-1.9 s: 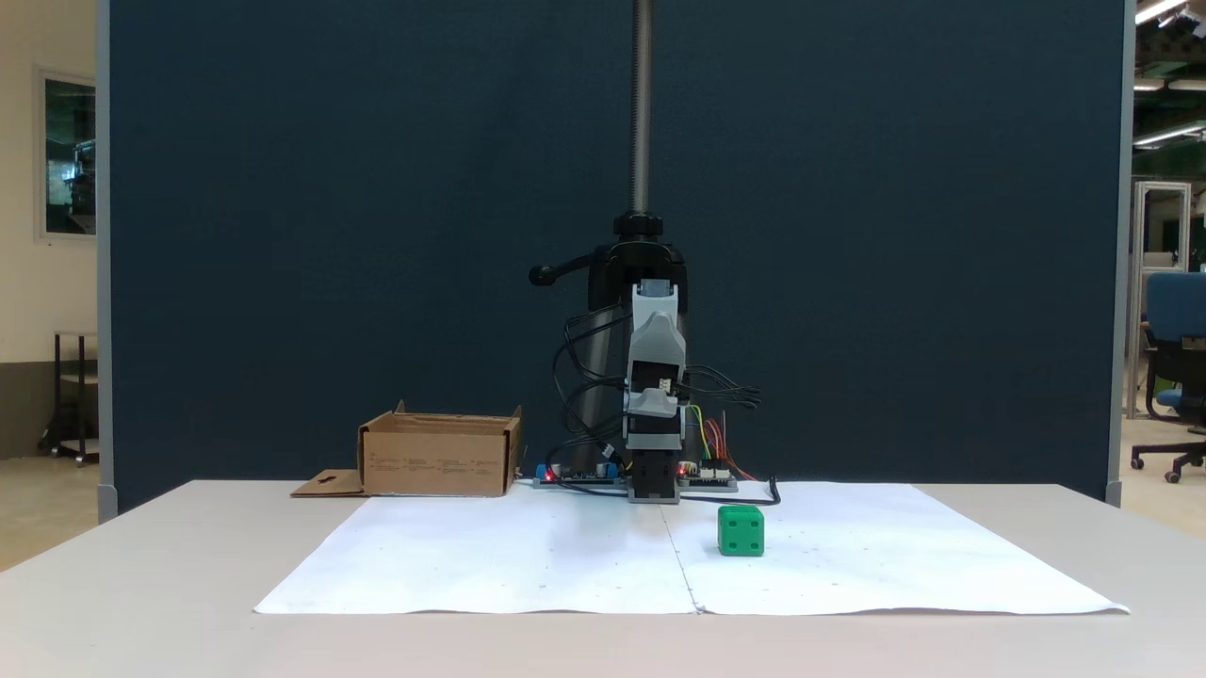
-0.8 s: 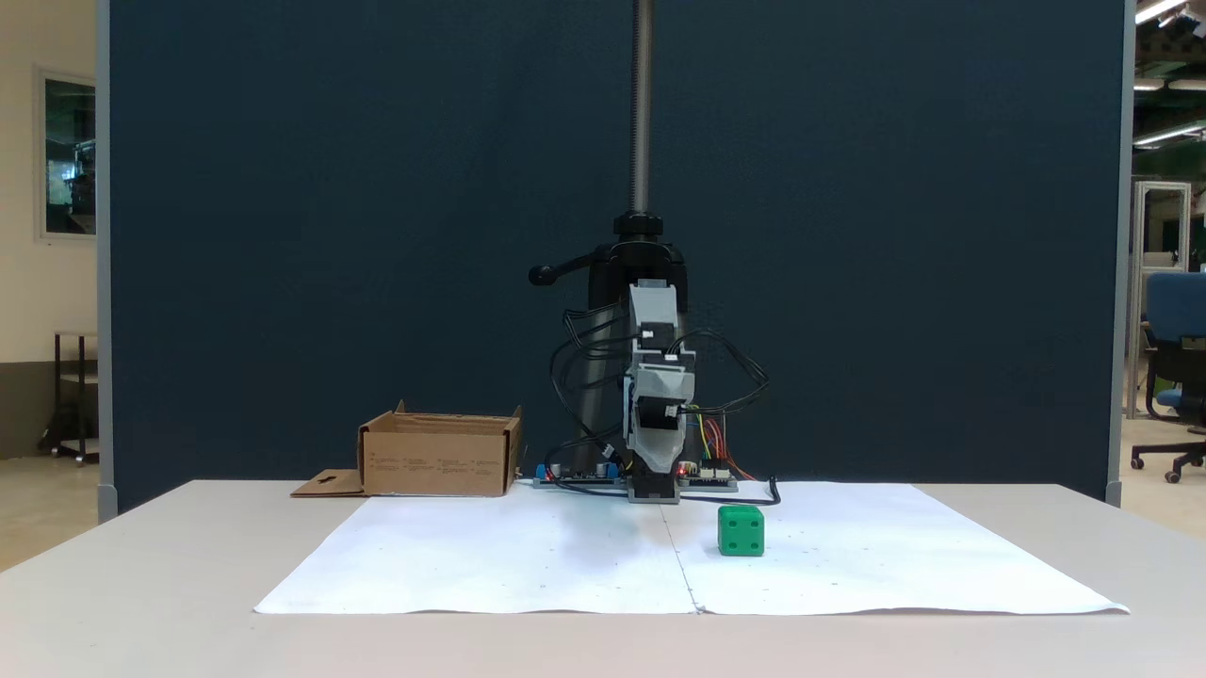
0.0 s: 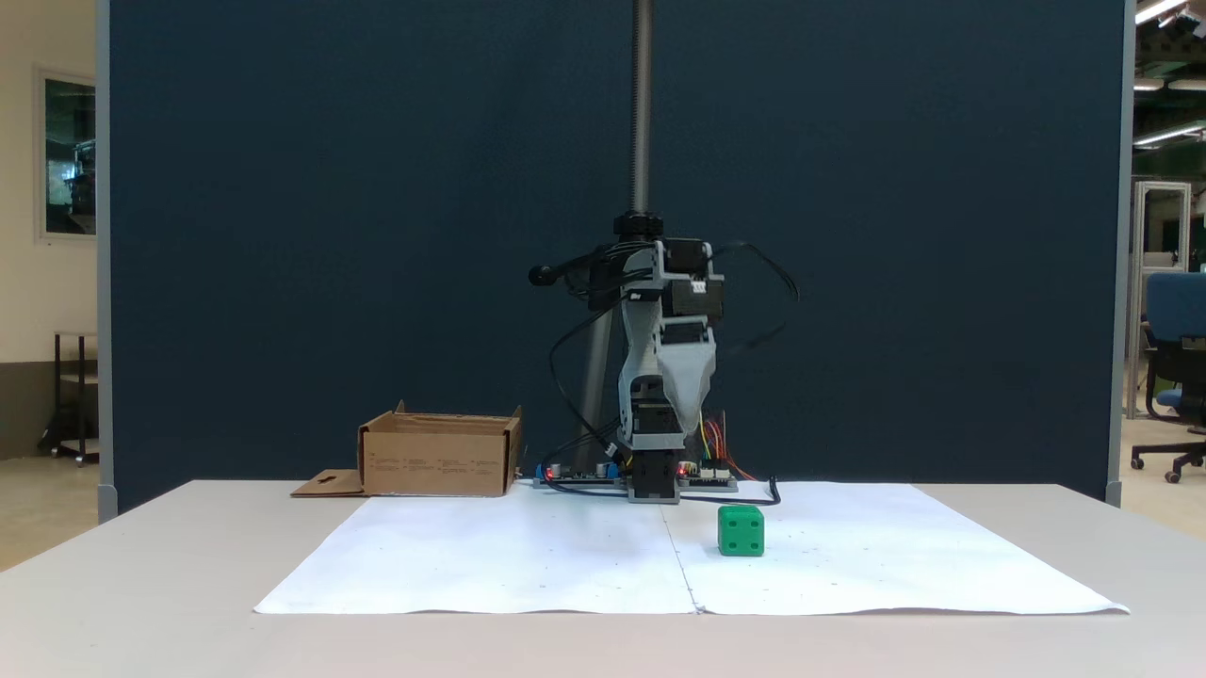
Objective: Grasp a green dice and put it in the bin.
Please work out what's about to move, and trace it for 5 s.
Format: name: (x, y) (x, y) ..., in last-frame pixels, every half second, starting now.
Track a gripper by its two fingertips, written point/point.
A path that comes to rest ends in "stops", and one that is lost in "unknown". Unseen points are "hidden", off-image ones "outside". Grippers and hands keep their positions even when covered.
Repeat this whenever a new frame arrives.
green dice: (741, 531) (741, 531) (741, 531) (741, 531) (741, 531) (741, 531) (741, 531) (740, 532) (739, 532) (705, 501) (562, 417)
gripper: (702, 424)/(701, 433) (737, 459)/(734, 454) (741, 495)/(740, 482) (753, 519)/(751, 505) (753, 541)/(751, 522) (754, 556)/(751, 534) (757, 568)/(754, 547) (756, 572)/(754, 555) (750, 572)/(751, 557) (740, 561)/(742, 552) (534, 423)/(558, 435)

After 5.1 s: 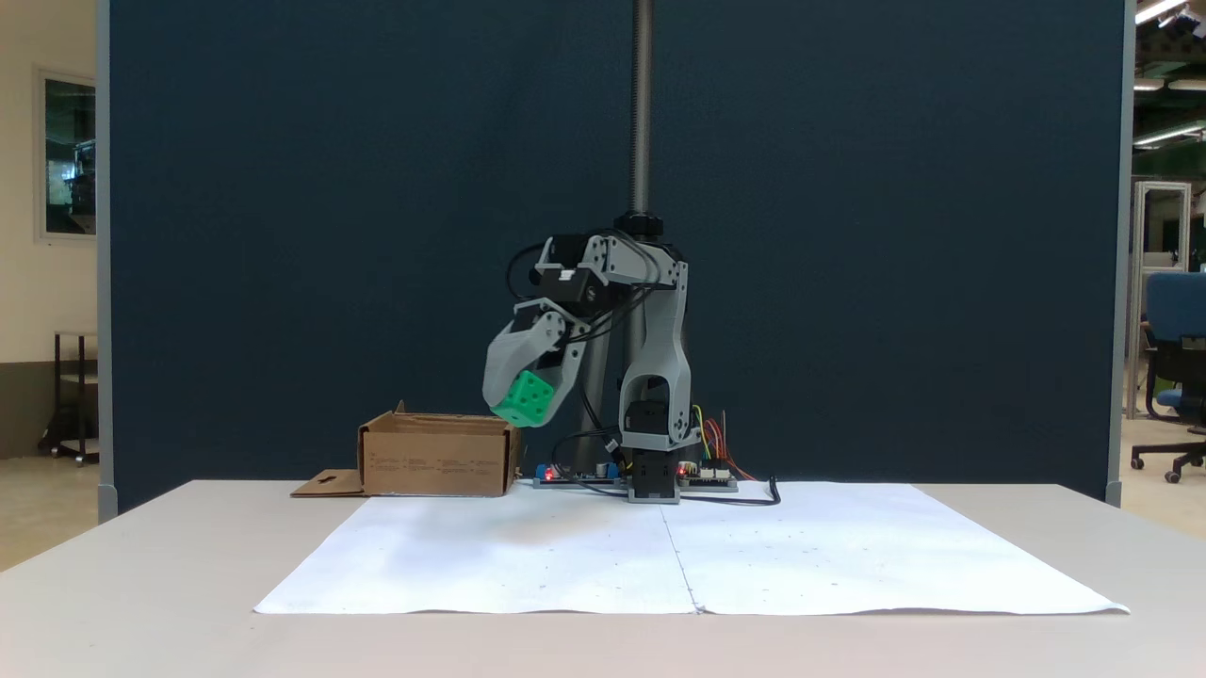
green dice: (526, 399) (433, 374) (440, 391) (441, 407) hidden hidden hidden hidden hidden hidden hidden
gripper: (494, 408)/(519, 423) (380, 370)/(403, 386) (417, 400)/(440, 408) (404, 420)/(427, 428) (386, 400)/(429, 416) (371, 324)/(412, 356) (504, 274)/(533, 322) (654, 306)/(662, 356) (674, 448)/(672, 484) (672, 482)/(671, 521) (673, 425)/(672, 481)

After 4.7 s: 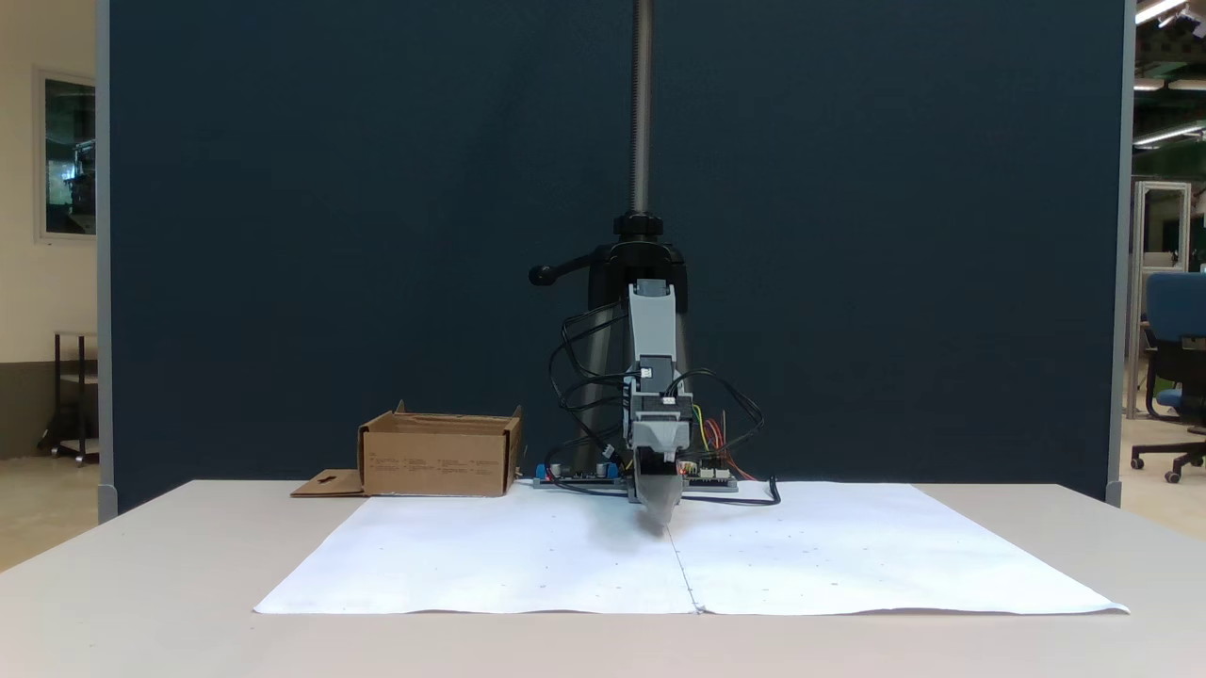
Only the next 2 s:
gripper: (672, 462)/(671, 509) (673, 402)/(673, 462) (672, 351)/(673, 414) (671, 308)/(673, 368) (670, 305)/(673, 364)

